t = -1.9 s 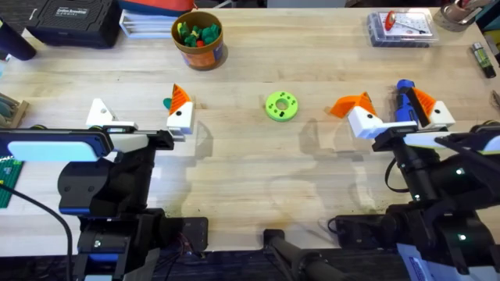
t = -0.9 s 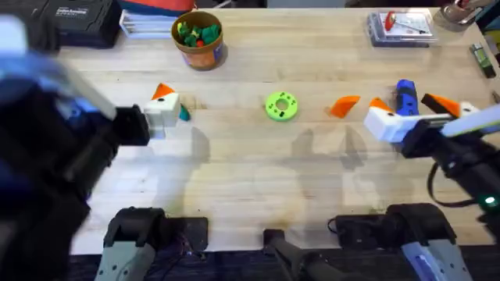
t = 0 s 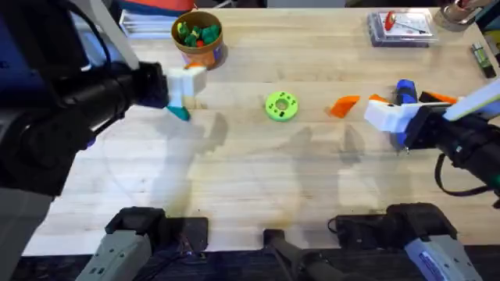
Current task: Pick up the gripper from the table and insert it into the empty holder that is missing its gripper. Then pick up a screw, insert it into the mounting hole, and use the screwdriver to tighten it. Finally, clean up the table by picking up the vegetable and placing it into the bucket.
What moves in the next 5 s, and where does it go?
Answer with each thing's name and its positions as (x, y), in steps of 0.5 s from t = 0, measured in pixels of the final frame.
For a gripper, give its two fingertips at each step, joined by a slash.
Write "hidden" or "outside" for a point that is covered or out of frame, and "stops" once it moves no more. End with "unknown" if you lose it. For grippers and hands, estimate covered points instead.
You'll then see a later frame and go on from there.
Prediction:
left gripper: (125, 62)/(198, 62) (149, 35)/(231, 53) (156, 59)/(234, 81) (164, 83)/(237, 109) (179, 97)/(244, 127) (189, 100)/(253, 136) (193, 101)/(255, 139) stops
right gripper: (371, 96)/(423, 93) (366, 110)/(418, 106) (363, 128)/(414, 126) (360, 145)/(411, 146) (359, 151)/(409, 152) (359, 151)/(409, 152) (359, 151)/(410, 152) (359, 151)/(410, 152) (360, 149)/(410, 150) (365, 117)/(415, 114) (368, 100)/(416, 98)

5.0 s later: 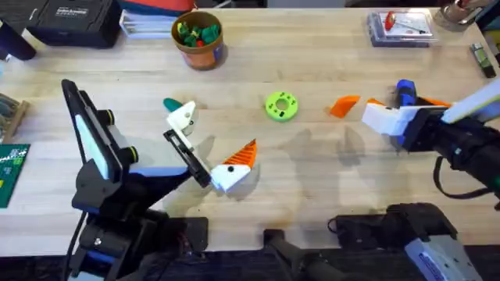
orange gripper finger piece: (344, 106) (344, 106) (344, 106) (344, 106) (351, 102) (359, 98) (340, 104) (314, 111) (289, 119) (256, 105) (227, 116)
right gripper: (370, 99)/(418, 97) (340, 114)/(381, 112) (330, 119)/(359, 103) (331, 115)/(349, 104) (344, 108)/(356, 101) (356, 102)/(363, 97) (338, 105)/(344, 104) (313, 111)/(318, 113) (288, 117)/(291, 122) (255, 104)/(258, 110) (228, 113)/(232, 119)

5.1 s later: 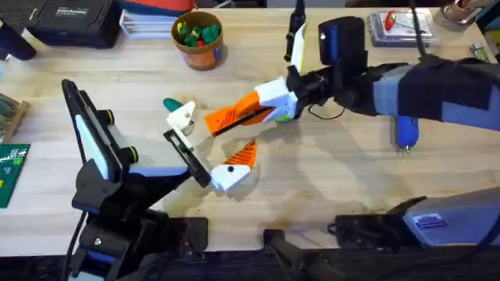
orange gripper finger piece: (222, 119) (208, 118) (204, 115) (196, 114) (189, 112) (184, 110) (181, 108) (180, 108) (182, 108) (191, 111) (201, 113)
left gripper: (193, 101)/(255, 139) (193, 101)/(255, 139) (191, 100)/(253, 136) (187, 99)/(251, 131) (181, 98)/(247, 127) (177, 98)/(242, 122) (171, 97)/(238, 118) (170, 97)/(237, 116) (173, 97)/(238, 117) (196, 101)/(246, 126) (220, 105)/(254, 136)
right gripper: (223, 116)/(227, 122) (209, 115)/(212, 121) (204, 111)/(208, 117) (195, 108)/(199, 114) (187, 106)/(192, 112) (182, 106)/(187, 110) (177, 104)/(184, 108) (176, 103)/(182, 108) (176, 102)/(184, 108) (179, 98)/(196, 110) (182, 94)/(207, 112)

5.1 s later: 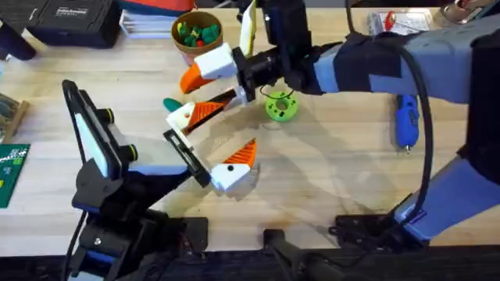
orange gripper finger piece: (203, 114) (203, 114) (203, 114) (203, 114) (203, 114) (203, 114) (203, 114) (204, 114) (206, 116) (209, 118) (212, 121)
left gripper: (224, 105)/(255, 138) (224, 106)/(255, 138) (224, 106)/(255, 138) (224, 106)/(255, 138) (224, 106)/(255, 138) (224, 106)/(255, 138) (224, 106)/(255, 138) (225, 107)/(256, 139) (227, 108)/(258, 142) (230, 111)/(259, 146) (234, 115)/(262, 151)
right gripper: (183, 93)/(209, 112) (219, 99)/(243, 113) (256, 106)/(277, 114) (273, 117)/(291, 112) (273, 117)/(289, 112) (274, 116)/(288, 112) (277, 115)/(286, 112) (274, 111)/(278, 108) (248, 94)/(252, 93) (222, 94)/(226, 93) (195, 119)/(199, 118)

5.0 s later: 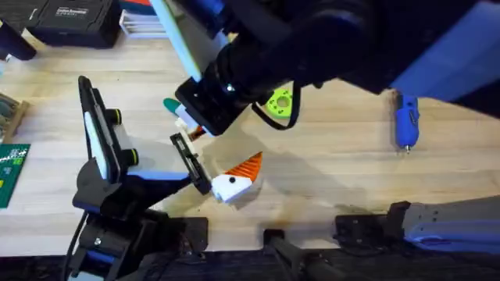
orange gripper finger piece: (212, 121) (212, 121) (212, 121) (212, 121) (212, 121) (212, 121) (212, 121) (215, 125) (222, 134) (225, 138) (225, 138)
small black screw: hidden hidden hidden hidden hidden hidden hidden (198, 122) (205, 135) (208, 140) (208, 140)
left gripper: (234, 115)/(262, 151) (234, 115)/(262, 151) (234, 115)/(262, 151) (234, 115)/(262, 151) (234, 115)/(262, 151) (234, 115)/(262, 151) (234, 115)/(262, 151) (237, 119)/(259, 148) (244, 128)/(251, 138) (247, 132)/(248, 134) (247, 132)/(248, 134)
right gripper: (195, 119)/(199, 118) (195, 119)/(198, 117) (194, 118)/(198, 116) (193, 118)/(198, 116) (195, 118)/(206, 112) (215, 113)/(233, 98) (234, 108)/(261, 83) (254, 119)/(285, 87) (275, 156)/(304, 116) (307, 146)/(340, 115) (348, 105)/(389, 94)

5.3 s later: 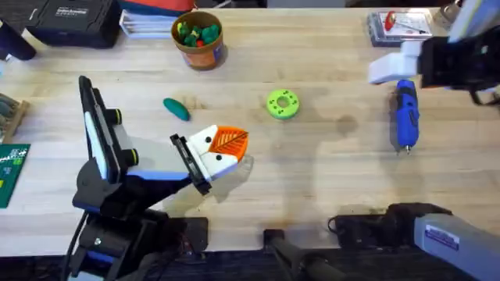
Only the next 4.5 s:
blue electric screwdriver: (406, 115) (406, 115) (406, 115) (406, 114) (406, 114) (428, 92) (408, 62) (340, 52) (267, 52) (223, 52)
right gripper: (373, 81)/(418, 81) (391, 90)/(435, 92) (393, 94)/(432, 98) (391, 97)/(419, 101) (396, 98)/(417, 101) (419, 72)/(444, 74) (410, 30)/(435, 27) (340, 19)/(370, 6) (253, 27)/(289, 2) (200, 33)/(241, 0)

